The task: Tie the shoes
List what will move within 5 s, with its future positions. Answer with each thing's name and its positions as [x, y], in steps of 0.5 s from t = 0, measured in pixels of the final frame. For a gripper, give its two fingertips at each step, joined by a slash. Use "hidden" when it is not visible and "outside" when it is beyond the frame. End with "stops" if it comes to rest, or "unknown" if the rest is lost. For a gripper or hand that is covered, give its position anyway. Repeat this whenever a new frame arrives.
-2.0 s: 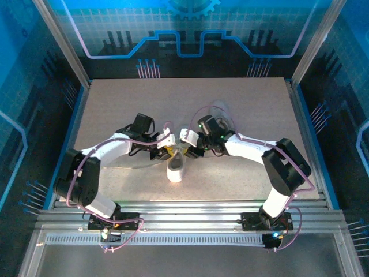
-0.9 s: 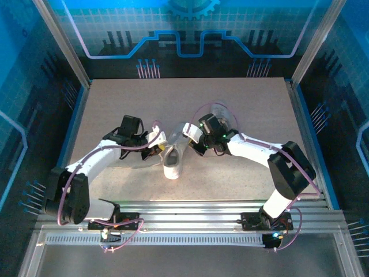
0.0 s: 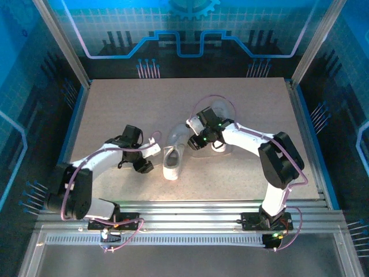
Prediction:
robot's left gripper: [145, 157]/[151, 167] [146, 160]/[150, 167] [140, 155]/[140, 155] [139, 142]/[139, 142] [143, 133]/[143, 133] [141, 131]/[142, 131] [138, 135]/[138, 135] [136, 136]/[142, 144] [148, 134]/[153, 141] [157, 137]/[157, 137] [156, 133]/[156, 134]
robot's right gripper: [191, 144]/[197, 138] [188, 143]/[194, 138] [178, 139]/[183, 134] [173, 137]/[178, 129] [154, 149]/[157, 139] [148, 146]/[149, 140] [152, 138]/[152, 138] [155, 133]/[155, 133] [158, 136]/[158, 136] [160, 137]/[160, 135] [162, 138]/[165, 131]

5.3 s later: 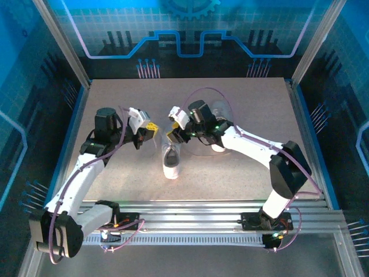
white shoelace: [175, 145] [175, 145] [175, 145] [175, 143] [174, 141] [169, 143] [167, 144] stops
robot's left gripper: [158, 128]/[158, 128] [160, 127]/[160, 128] [160, 129]/[160, 129] [160, 130]/[160, 130] [163, 142]/[163, 142] [163, 147]/[164, 147] [165, 134]/[165, 134] [165, 129]/[165, 129] [161, 127]/[165, 134] [148, 124]/[154, 129] [155, 140]/[161, 145]
robot's right gripper: [169, 134]/[173, 127] [197, 154]/[204, 148] [201, 158]/[207, 151] [209, 159]/[209, 159] [173, 110]/[173, 110] [145, 133]/[150, 128] [175, 133]/[180, 126] [164, 138]/[169, 131] [166, 131]/[166, 131] [169, 133]/[169, 133] [170, 135]/[170, 135]

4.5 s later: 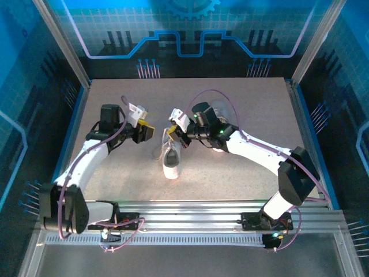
white shoelace: [165, 145] [165, 146] [165, 146] [165, 146] [165, 146] [163, 144] [162, 140] [164, 140] [170, 145] [173, 148] [172, 148]
robot's left gripper: [148, 125]/[155, 130] [155, 140]/[161, 145] [155, 144]/[160, 148] [151, 145]/[155, 148] [152, 147]/[157, 151] [146, 146]/[146, 146] [137, 124]/[137, 124] [148, 130]/[148, 131] [192, 155]/[193, 158] [175, 136]/[181, 148] [156, 124]/[162, 130]

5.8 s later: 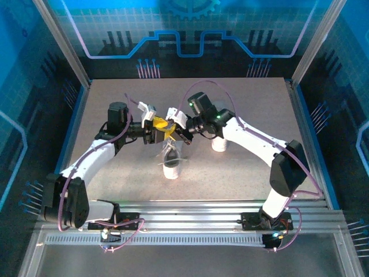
white shoelace: [170, 148] [170, 148] [170, 148] [170, 148] [170, 148] [170, 148] [175, 149] [178, 150] [179, 152] stops
robot's left gripper: [167, 124]/[170, 132] [169, 127]/[170, 133] [169, 132]/[169, 133] [167, 129]/[167, 129] [166, 127]/[166, 127] [166, 127]/[166, 127] [164, 124]/[164, 125] [164, 125]/[164, 125] [163, 125]/[163, 125] [162, 128]/[162, 128] [161, 129]/[161, 129]
robot's right gripper: [169, 135]/[169, 135] [169, 137]/[169, 137] [169, 137]/[169, 137] [180, 147]/[184, 138] [184, 165]/[188, 155] [183, 159]/[183, 159] [195, 157]/[195, 157] [218, 164]/[218, 164] [220, 166]/[226, 163] [190, 140]/[196, 136] [170, 138]/[174, 134]

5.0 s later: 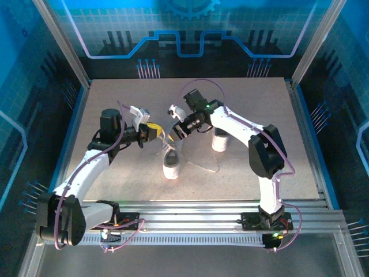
robot's left gripper: [161, 129]/[161, 129] [161, 129]/[161, 129] [160, 131]/[160, 131] [155, 137]/[155, 137] [150, 139]/[154, 143] [164, 136]/[167, 143] [179, 141]/[180, 147] [177, 142]/[177, 149] [176, 146]/[176, 146] [174, 144]/[174, 144] [171, 138]/[173, 145]
robot's right gripper: [170, 138]/[174, 134] [170, 144]/[173, 140] [175, 142]/[175, 142] [177, 138]/[177, 138] [176, 134]/[176, 134] [176, 134]/[176, 134] [176, 136]/[176, 136] [176, 137]/[176, 137] stops

